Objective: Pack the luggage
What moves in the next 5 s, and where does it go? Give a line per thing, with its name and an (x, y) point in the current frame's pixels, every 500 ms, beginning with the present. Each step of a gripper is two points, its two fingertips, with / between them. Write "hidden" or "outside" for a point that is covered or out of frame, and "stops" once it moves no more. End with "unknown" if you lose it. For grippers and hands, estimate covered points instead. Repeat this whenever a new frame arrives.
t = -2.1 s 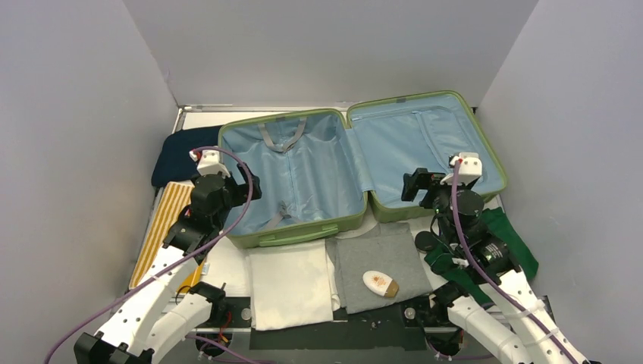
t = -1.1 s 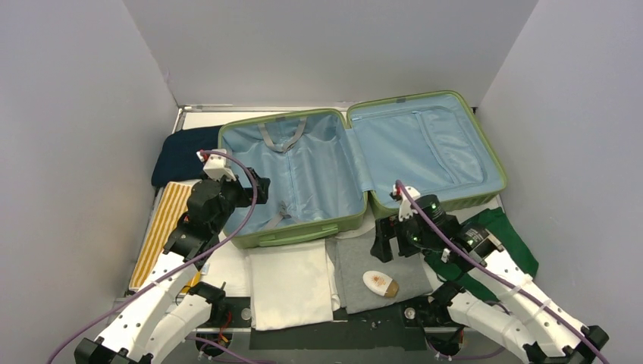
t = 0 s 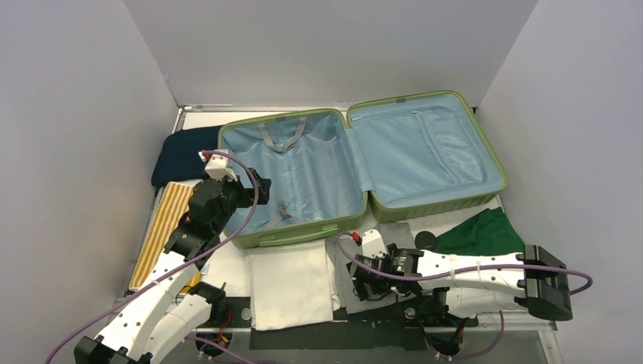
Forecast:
robot's left gripper: (242, 180)/(269, 179) (242, 180)/(270, 179) (242, 180)/(269, 179) (243, 181)/(270, 180) (258, 189)/(290, 189) (264, 193)/(295, 194) (277, 197)/(305, 200) (270, 200)/(302, 204) (253, 182)/(285, 184) (235, 184)/(268, 185) (219, 185)/(253, 181)
robot's right gripper: (362, 289)/(389, 277) (361, 288)/(382, 279) (353, 274)/(368, 269) (346, 272)/(372, 264) (355, 279)/(383, 270) (362, 282)/(384, 275) (374, 277)/(385, 273) (362, 271)/(385, 265) (359, 279)/(384, 271) (362, 283)/(380, 277) (348, 267)/(366, 261)

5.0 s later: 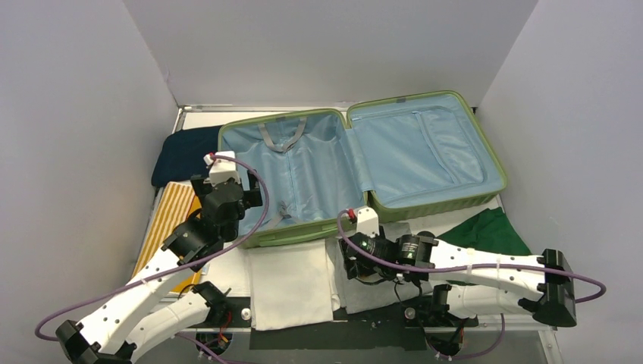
robot's left gripper: (218, 185)/(251, 181) (192, 189)/(225, 177) (197, 189)/(230, 178) (197, 189)/(231, 178) (200, 188)/(233, 178) stops
robot's right gripper: (346, 265)/(364, 259) (327, 196)/(346, 188) (311, 156)/(328, 151) (317, 153)/(333, 151) (313, 149)/(337, 149) (344, 144)/(374, 146) (397, 214)/(423, 226) (411, 228)/(433, 247) (419, 228)/(439, 247) (417, 230)/(433, 243) (415, 235)/(431, 247)

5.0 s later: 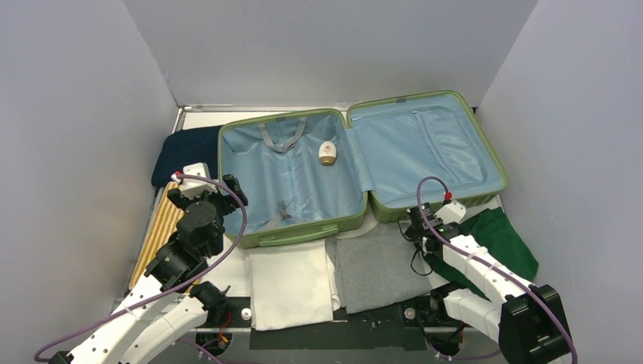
robot's left gripper: (202, 187)/(235, 178) (202, 187)/(235, 178) (204, 187)/(237, 178) (201, 187)/(234, 178) (201, 187)/(234, 178) (202, 187)/(235, 178) (203, 188)/(236, 179) (209, 188)/(242, 182) (215, 190)/(248, 185) (229, 219)/(258, 209) (235, 265)/(263, 253)
robot's right gripper: (416, 235)/(430, 246) (413, 210)/(430, 222) (347, 183)/(365, 180) (315, 184)/(332, 180) (324, 184)/(340, 182) (319, 177)/(343, 174) (341, 205)/(366, 196) (378, 238)/(402, 246) (378, 230)/(400, 240) (335, 261)/(356, 255) (333, 261)/(353, 253)

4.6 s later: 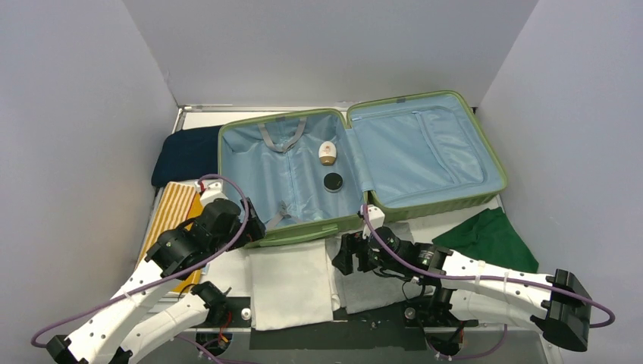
robot's left gripper: (234, 237)/(263, 226) (237, 272)/(266, 261) (246, 285)/(274, 276) (261, 279)/(283, 269) (274, 273)/(274, 273) (272, 267)/(273, 267) (265, 275)/(269, 274) (248, 287)/(276, 277) (272, 277)/(280, 274) (278, 277)/(279, 277) (278, 268)/(279, 268)
robot's right gripper: (333, 262)/(353, 255) (334, 261)/(354, 253) (335, 262)/(355, 253) (335, 262)/(355, 253) (335, 262)/(355, 254) (331, 255)/(351, 245) (330, 254)/(351, 244) (331, 255)/(351, 246) (333, 257)/(353, 248) (331, 254)/(351, 243) (325, 248)/(344, 233)

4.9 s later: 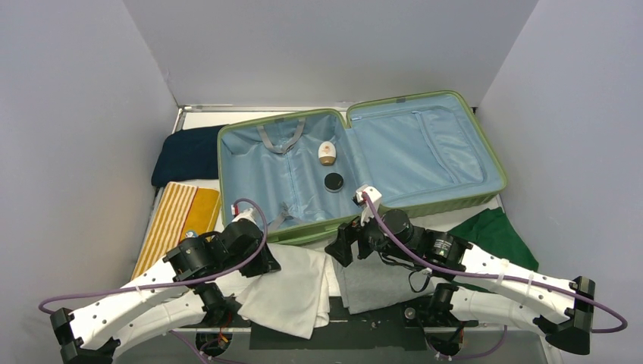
folded white cloth: (288, 288) (287, 265) (291, 223) (291, 184) (297, 153) (306, 157) (308, 161) (295, 155) (284, 147) (293, 142) (308, 158)
robot's left gripper: (278, 268)/(279, 268) (289, 247)/(290, 247) (290, 204)/(291, 204) (283, 149)/(284, 149) (292, 133)/(293, 132) (303, 135)/(304, 134) (305, 140)/(306, 139) (284, 137)/(285, 136) (260, 131)/(261, 130) (272, 126)/(272, 124) (301, 139)/(302, 138)
robot's right gripper: (325, 248)/(344, 233) (323, 246)/(340, 228) (322, 223)/(338, 200) (325, 211)/(344, 191) (335, 216)/(354, 200) (342, 218)/(362, 203) (341, 219)/(361, 204) (339, 220)/(359, 206) (338, 218)/(358, 205) (343, 221)/(362, 208) (351, 222)/(370, 210)

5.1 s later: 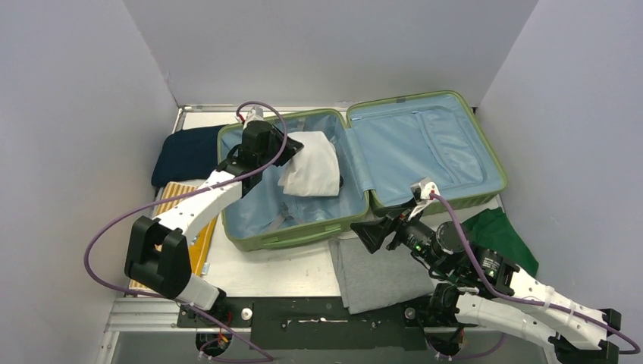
folded white cloth: (310, 165) (300, 177) (298, 182) (296, 183) (298, 183) (296, 184) (293, 184) (292, 184) (292, 184) (292, 182) (291, 177)
robot's left gripper: (300, 145)/(300, 144) (283, 160)/(284, 159) (271, 173)/(284, 165) (254, 171)/(276, 161) (262, 204)/(284, 196) (273, 206)/(273, 206) (257, 210)/(275, 205) (238, 180)/(259, 165) (249, 184)/(267, 170) (262, 172)/(264, 170) (265, 155)/(268, 153)
robot's right gripper: (350, 223)/(370, 211) (350, 224)/(369, 212) (347, 225)/(367, 214) (345, 225)/(365, 214) (332, 228)/(353, 216) stops

